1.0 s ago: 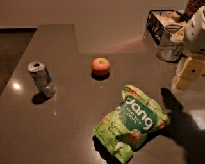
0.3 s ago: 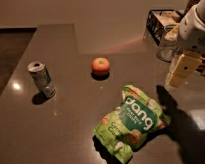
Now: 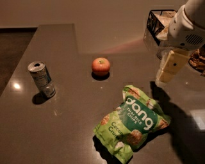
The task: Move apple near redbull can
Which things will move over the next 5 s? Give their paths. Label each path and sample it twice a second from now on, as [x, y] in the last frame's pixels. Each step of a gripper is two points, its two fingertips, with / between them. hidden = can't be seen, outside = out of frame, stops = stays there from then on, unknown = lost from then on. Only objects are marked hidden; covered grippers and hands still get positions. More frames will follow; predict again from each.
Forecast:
red apple: [101, 67] [101, 67] [101, 67] [101, 67] [101, 67] [100, 67] [100, 68] [97, 68] [90, 69] [82, 76] [72, 80]
robot gripper: [160, 85]/[157, 37] [141, 84]/[141, 41] [127, 82]/[127, 44] [116, 81]/[116, 46] [104, 80]/[104, 48] [102, 79]/[102, 52] [99, 78]/[100, 57] [96, 78]/[96, 60] [90, 80]/[89, 60] [82, 87]/[80, 66] [72, 91]/[71, 70]

